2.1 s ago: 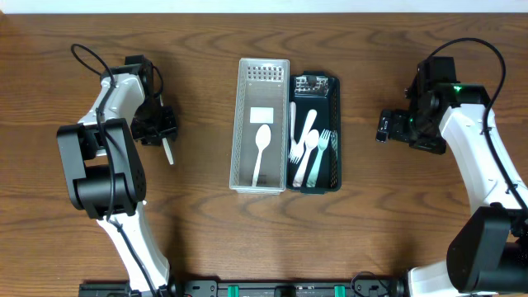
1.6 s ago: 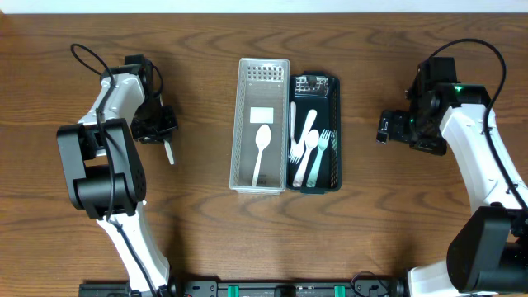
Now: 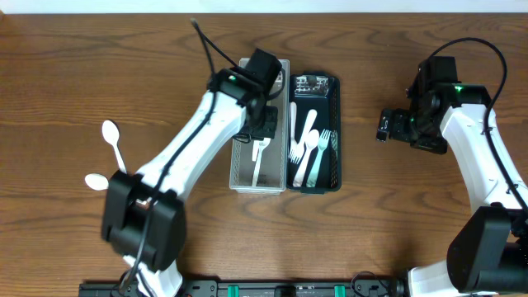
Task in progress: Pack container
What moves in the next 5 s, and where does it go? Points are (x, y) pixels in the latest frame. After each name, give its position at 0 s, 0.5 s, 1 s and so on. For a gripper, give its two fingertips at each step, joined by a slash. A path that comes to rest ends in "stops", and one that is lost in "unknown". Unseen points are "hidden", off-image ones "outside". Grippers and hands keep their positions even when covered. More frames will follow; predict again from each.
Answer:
white plastic spoon: (257, 128) (248, 146) stops
white plastic spoon: (116, 150) (116, 150) (116, 150) (116, 150) (116, 150) (118, 149) (127, 147) (183, 130) (253, 133) (261, 153) (260, 153)
robot's left gripper: (259, 132)/(260, 132) (236, 134)/(265, 139) (82, 124)/(125, 102) (87, 151)/(122, 129) (107, 157)/(140, 140) (119, 152)/(131, 146) (125, 152)/(126, 151) (156, 118)/(157, 118) (254, 126)/(255, 126) (250, 141)/(274, 147) (154, 121)/(195, 114)

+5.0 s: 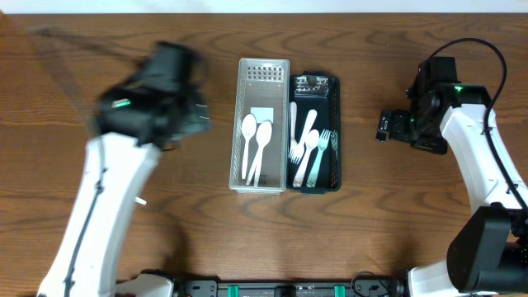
white plastic spoon: (115, 189) (115, 189) (115, 189) (115, 189) (117, 187) (120, 186) (146, 155) (243, 151) (254, 153) (262, 158) (262, 158)
robot's left gripper: (154, 121)/(195, 114) (71, 177)/(95, 139) (104, 200)/(124, 167) (112, 199)/(131, 168) (121, 187)/(125, 181) (124, 189)/(124, 188) (148, 153)/(149, 152) (245, 147)/(246, 147) (253, 143)/(264, 147) (192, 114)/(233, 118) (120, 81)/(162, 71)
robot's right gripper: (380, 135)/(419, 145) (380, 135)/(419, 145) (380, 136)/(419, 146) (380, 137)/(419, 147) (380, 137)/(419, 147) (380, 137)/(419, 147) (380, 135)/(419, 144) (380, 134)/(419, 143) (380, 136)/(419, 145) (379, 127)/(418, 137) (353, 76)/(392, 81)

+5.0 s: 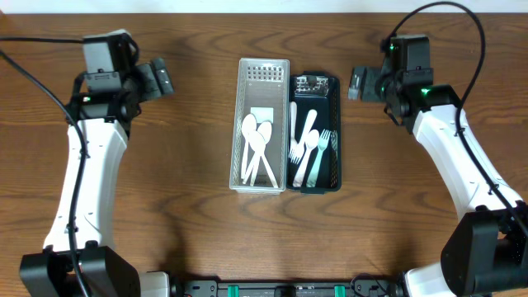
robot's left gripper: (120, 81)/(162, 71) (109, 80)/(152, 68) (136, 129)/(181, 126) (134, 151)/(181, 150) (138, 164)/(184, 162) (144, 189)/(188, 187) (146, 199)/(188, 197) (146, 199)/(189, 197) (146, 199)/(189, 197) (143, 199)/(187, 197) (141, 179)/(185, 178)
robot's right gripper: (353, 76)/(392, 81) (373, 71)/(417, 77) (390, 133)/(435, 142) (395, 167)/(439, 177) (394, 170)/(438, 180) (407, 186)/(453, 196) (398, 159)/(444, 163) (378, 167)/(422, 164) stops

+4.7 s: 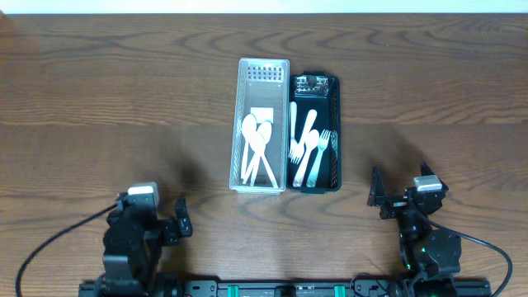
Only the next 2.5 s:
robot's left gripper: (138, 197)/(183, 195) (139, 166)/(183, 165) stops

